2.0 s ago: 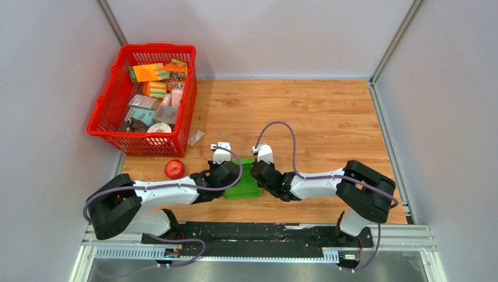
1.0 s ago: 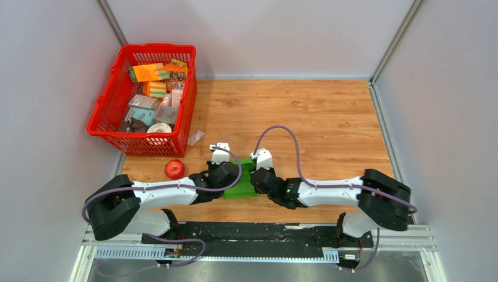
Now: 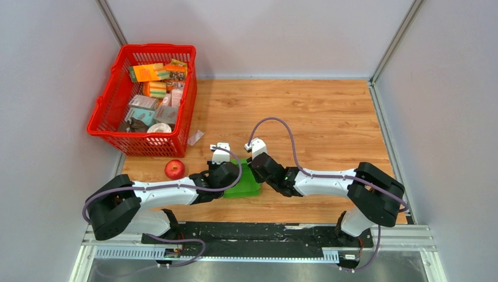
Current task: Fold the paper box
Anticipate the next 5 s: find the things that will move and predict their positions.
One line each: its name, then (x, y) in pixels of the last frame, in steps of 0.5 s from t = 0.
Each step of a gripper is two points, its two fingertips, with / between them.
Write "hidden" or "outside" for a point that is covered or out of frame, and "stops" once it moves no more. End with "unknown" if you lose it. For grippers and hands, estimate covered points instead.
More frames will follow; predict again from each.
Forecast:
robot's left gripper: (223, 168)/(223, 168) (222, 168)/(222, 168) (220, 168)/(220, 168) (220, 168)/(220, 168) (220, 168)/(220, 168) (220, 169)/(220, 169) (222, 168)/(222, 168) (219, 171)/(225, 170) (216, 178)/(223, 178) (232, 198)/(239, 205) (239, 191)/(247, 203)
robot's right gripper: (253, 169)/(257, 167) (250, 164)/(253, 162) (249, 161)/(249, 161) (249, 162)/(249, 162) (249, 161)/(251, 161) (248, 158)/(248, 158) (251, 161)/(253, 161) (254, 177)/(270, 174) (259, 188)/(273, 186) (255, 193)/(259, 193) (253, 190)/(253, 190)

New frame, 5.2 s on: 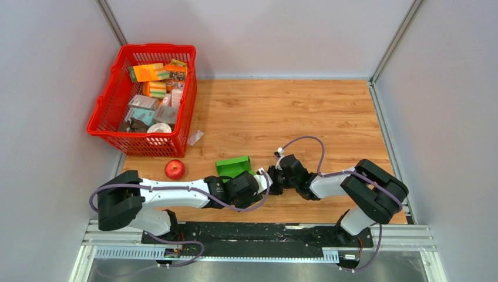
green paper box: (236, 175) (233, 175) (235, 174) (237, 176) (238, 182) (254, 177) (254, 174) (255, 171) (257, 171) stops
robot's left gripper: (239, 186)/(246, 200) (246, 189)/(249, 198) (245, 190)/(245, 190) (256, 183)/(256, 183) (244, 167)/(244, 167) (245, 159)/(245, 159) (245, 159)/(249, 150) (225, 166)/(230, 164) (236, 169)/(240, 168) (241, 169)/(243, 169) (244, 169)/(246, 169)
robot's right gripper: (254, 190)/(254, 190) (253, 191)/(253, 191) (253, 190)/(254, 191) (274, 165)/(288, 169) (273, 194)/(288, 187) (265, 187)/(284, 174) (265, 173)/(286, 165) (269, 170)/(289, 163) (273, 179)/(285, 178) (272, 188)/(279, 189) (270, 181)/(274, 182)

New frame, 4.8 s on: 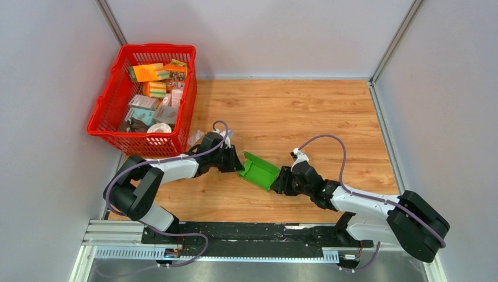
robot's right gripper: (271, 186)/(278, 186) (270, 181)/(273, 181) (268, 179)/(270, 179) stops

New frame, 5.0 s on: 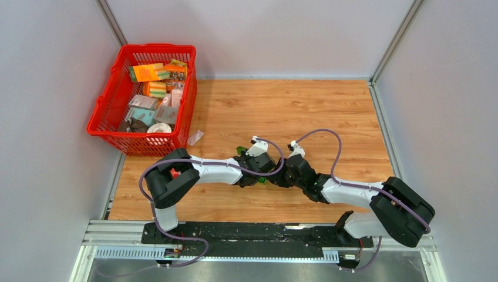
green paper box: (256, 165) (255, 167) (253, 166) (256, 163) (258, 161) (258, 161) (258, 161) (258, 161) (263, 156) stops
robot's left gripper: (240, 164)/(240, 164) (237, 167)/(240, 168) (232, 168)/(238, 170) (235, 167)/(240, 167) (236, 166)/(240, 166) (238, 161)/(242, 161) (239, 161)/(242, 160) (241, 160)/(243, 160) (245, 152)/(245, 152) (250, 151)/(250, 151) (251, 157)/(251, 157)
robot's right gripper: (267, 176)/(270, 177) (269, 174)/(271, 175) (271, 176)/(274, 176) (271, 175)/(274, 176) (271, 175)/(274, 176) (273, 174)/(277, 175) (272, 167)/(276, 168) (270, 167)/(272, 168) (271, 166)/(271, 166) (268, 165)/(276, 167) (268, 163)/(281, 164)

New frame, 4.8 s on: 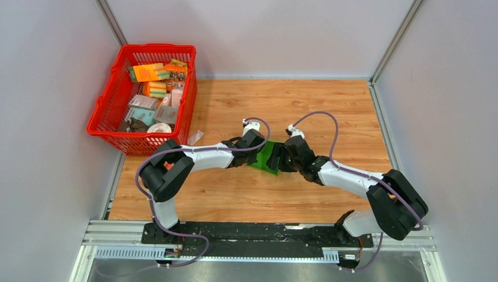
green paper box: (266, 157) (267, 158) (266, 159) (263, 161) (261, 163) (262, 163) (263, 162) (265, 162) (264, 164) stops
robot's left gripper: (251, 156)/(251, 156) (250, 159)/(250, 159) (241, 168)/(245, 168) (244, 169)/(247, 170) (244, 168)/(244, 168) (246, 165)/(246, 165) (245, 163)/(245, 163) (249, 163)/(249, 163) (247, 167)/(249, 168) (243, 166)/(249, 168) (231, 170)/(235, 171)

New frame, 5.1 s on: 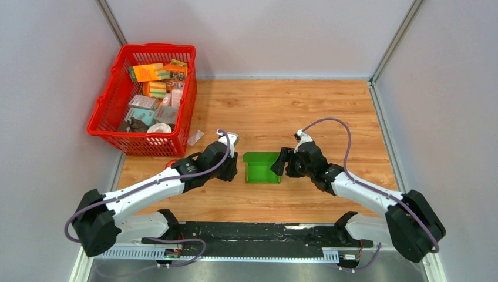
green paper box: (263, 167) (264, 167) (272, 165) stops
robot's left gripper: (231, 169)/(236, 171) (234, 178)/(235, 178) (248, 163)/(250, 163) (203, 141)/(218, 142) (198, 127)/(198, 127) (192, 131)/(192, 131) (193, 131)/(193, 131) (195, 127)/(195, 127) (195, 137)/(195, 137) (198, 150)/(198, 150) (198, 134)/(198, 134)
robot's right gripper: (272, 167)/(285, 168) (284, 171)/(299, 173) (292, 164)/(307, 167) stops

